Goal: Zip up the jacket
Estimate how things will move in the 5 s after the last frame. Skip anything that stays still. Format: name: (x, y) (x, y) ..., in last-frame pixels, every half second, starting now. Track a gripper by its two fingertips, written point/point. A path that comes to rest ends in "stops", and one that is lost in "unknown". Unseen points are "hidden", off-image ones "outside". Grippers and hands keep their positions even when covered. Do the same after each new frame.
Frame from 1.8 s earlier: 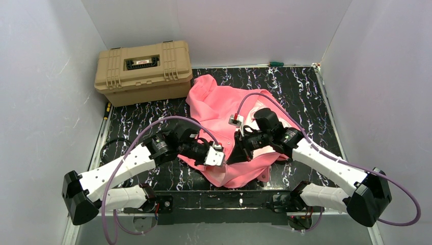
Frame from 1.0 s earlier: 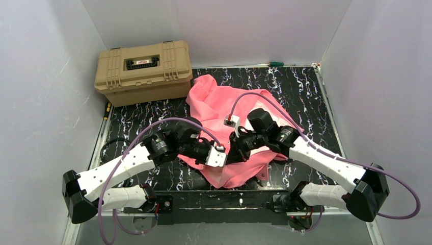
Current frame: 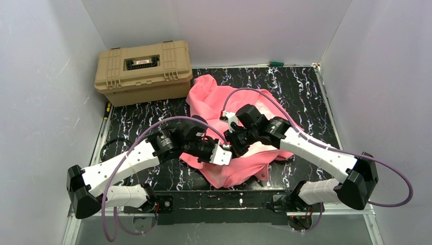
robot's left gripper: (225, 158)/(224, 159) (230, 154)/(229, 159) (233, 150)/(230, 162) (225, 158)/(225, 164) (227, 156)/(226, 161) (226, 154)/(226, 162) (225, 160)/(225, 162) (225, 151)/(225, 153) (233, 136)/(232, 136) (235, 129)/(235, 130) (236, 129)/(235, 130)
robot's right gripper: (224, 158)/(224, 158) (228, 151)/(228, 151) (228, 151)/(228, 151) (228, 153)/(228, 153) (229, 155)/(229, 155) (231, 159)/(231, 159) (230, 165)/(238, 155) (232, 153)/(238, 141) (233, 147)/(235, 136) (232, 145)/(232, 140) (232, 144)/(232, 144)

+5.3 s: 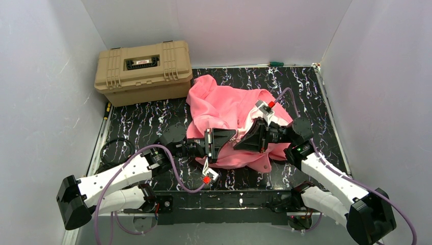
robot's left gripper: (236, 132)/(236, 133) (236, 136)/(236, 137) (236, 138)/(236, 139) (236, 138)/(235, 140) (231, 140)/(231, 141) (231, 140)/(231, 141) (230, 142)/(230, 142) (228, 138)/(228, 139) stops
robot's right gripper: (234, 145)/(234, 145) (237, 146)/(237, 146) (237, 145)/(236, 144) (236, 145)/(236, 145) (236, 144)/(236, 144) (236, 143)/(236, 143) (235, 138)/(237, 130) (237, 138)/(244, 130) (228, 145)/(234, 138) stops

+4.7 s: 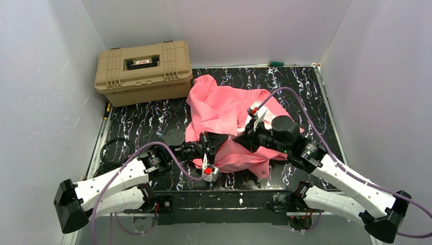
robot's right gripper: (234, 139)/(234, 139) (230, 145)/(238, 135) (234, 143)/(240, 136) (230, 142)/(236, 133) (232, 138)/(236, 132) (234, 136)/(239, 130) (232, 138)/(240, 129) (233, 137)/(241, 128) (233, 137)/(239, 130) (230, 136)/(235, 130) (233, 133)/(233, 133)

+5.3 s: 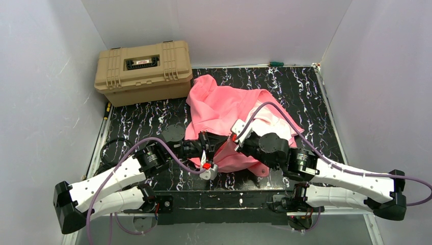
pink jacket: (238, 126) (238, 126) (237, 127) (238, 124) (251, 115) (252, 114) (252, 114) (252, 115) (250, 119) (242, 127) (241, 128)
robot's left gripper: (228, 138)/(228, 139) (227, 141)/(227, 142) (226, 143)/(226, 144) (216, 136)/(216, 137) (190, 127)/(190, 132) (219, 94)/(230, 113) (258, 89)/(265, 106) (265, 97)/(269, 110) (254, 105)/(254, 106) (228, 124)/(228, 125) (222, 127)/(222, 130)
robot's right gripper: (232, 134)/(232, 134) (231, 139)/(231, 139) (238, 139)/(238, 139) (263, 109)/(263, 109) (289, 83)/(289, 83) (279, 91)/(279, 91) (275, 98)/(275, 98) (274, 95)/(274, 95) (271, 97)/(271, 97) (268, 106)/(268, 106) (276, 108)/(276, 108)

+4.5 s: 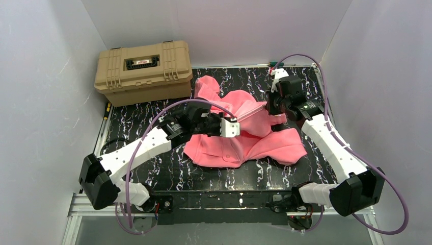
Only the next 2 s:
robot's left gripper: (227, 124)/(227, 125) (222, 125)/(222, 133) (187, 75)/(203, 89) (161, 115)/(178, 121) (152, 125)/(169, 125)
robot's right gripper: (268, 106)/(268, 106) (279, 106)/(279, 106) (301, 80)/(323, 84) (304, 120)/(322, 127) (293, 118)/(311, 124)

